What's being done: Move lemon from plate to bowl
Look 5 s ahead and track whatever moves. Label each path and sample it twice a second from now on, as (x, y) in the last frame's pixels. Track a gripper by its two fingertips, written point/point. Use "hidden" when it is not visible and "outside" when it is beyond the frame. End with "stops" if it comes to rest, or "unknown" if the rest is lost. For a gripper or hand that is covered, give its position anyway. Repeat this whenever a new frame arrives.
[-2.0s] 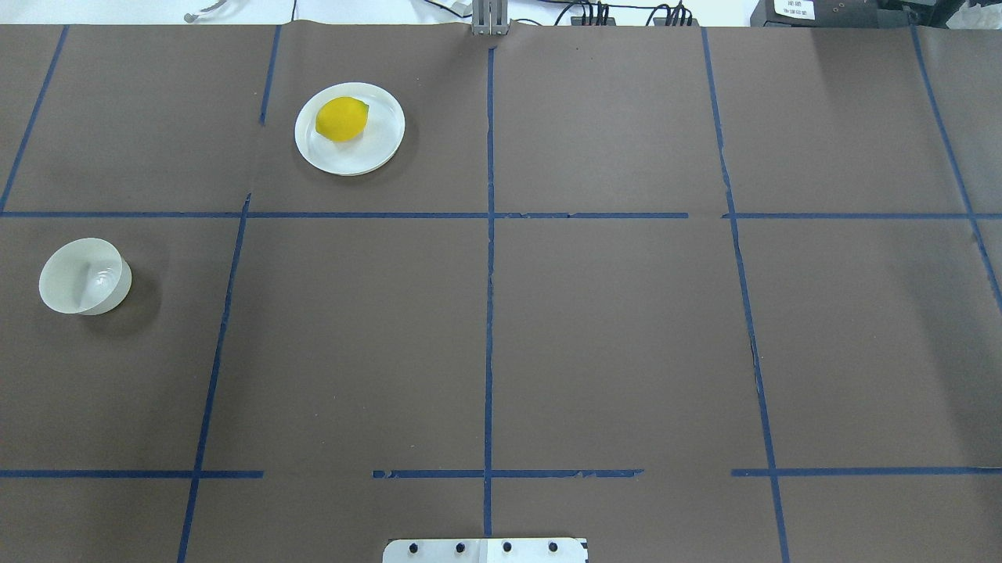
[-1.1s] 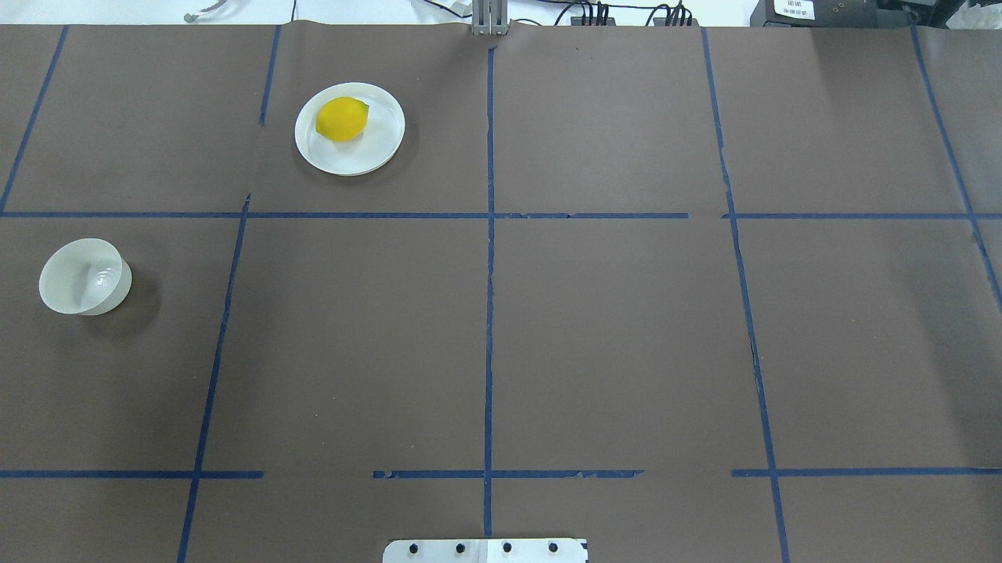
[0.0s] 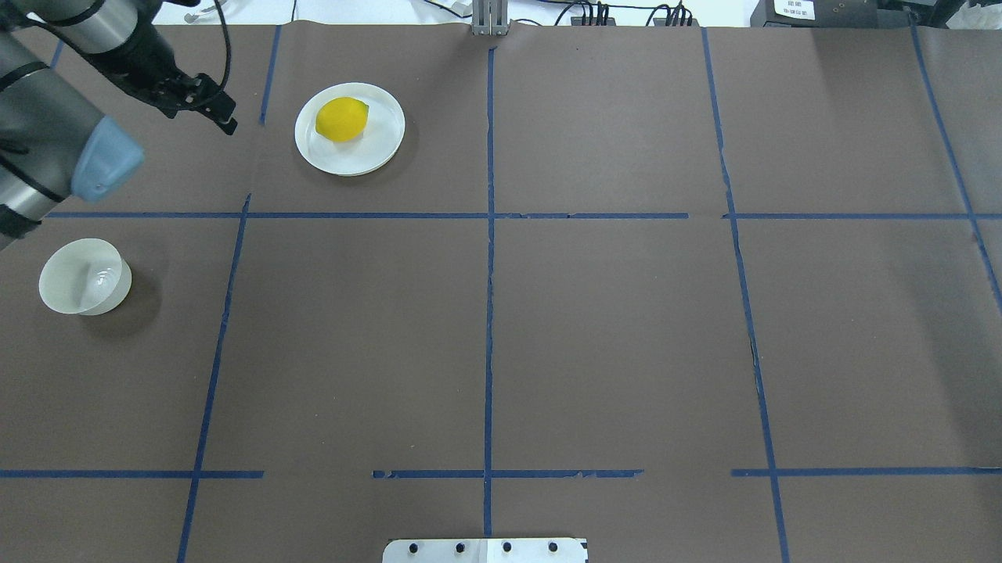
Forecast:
yellow lemon: (341, 119) (341, 119) (341, 119) (341, 119) (341, 119) (341, 119) (343, 123) (333, 103) (286, 104) (227, 114) (132, 175)
black robot gripper: (232, 128)/(207, 106) (302, 97)/(279, 78) (335, 102)/(313, 84) (351, 115)/(328, 96) (361, 119)/(332, 104) (365, 127)/(333, 109) (366, 131)/(332, 115) (356, 108)/(322, 95) (310, 108)/(276, 96) (253, 116)/(217, 104) (160, 172)/(124, 164)

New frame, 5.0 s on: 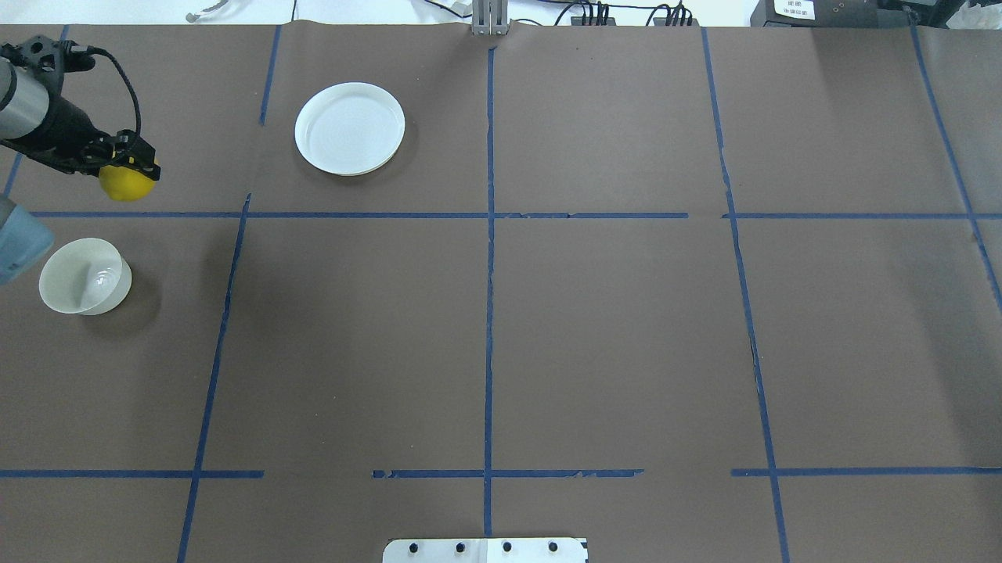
yellow lemon: (127, 178) (76, 222) (57, 239) (50, 252) (46, 264) (73, 281) stops
black robot gripper: (155, 175)/(119, 167) (104, 219)/(70, 211) (86, 236)/(51, 229) (81, 249)/(45, 242) (77, 261)/(41, 254) (84, 261)/(45, 257) (101, 257)/(63, 250) outside outside outside outside

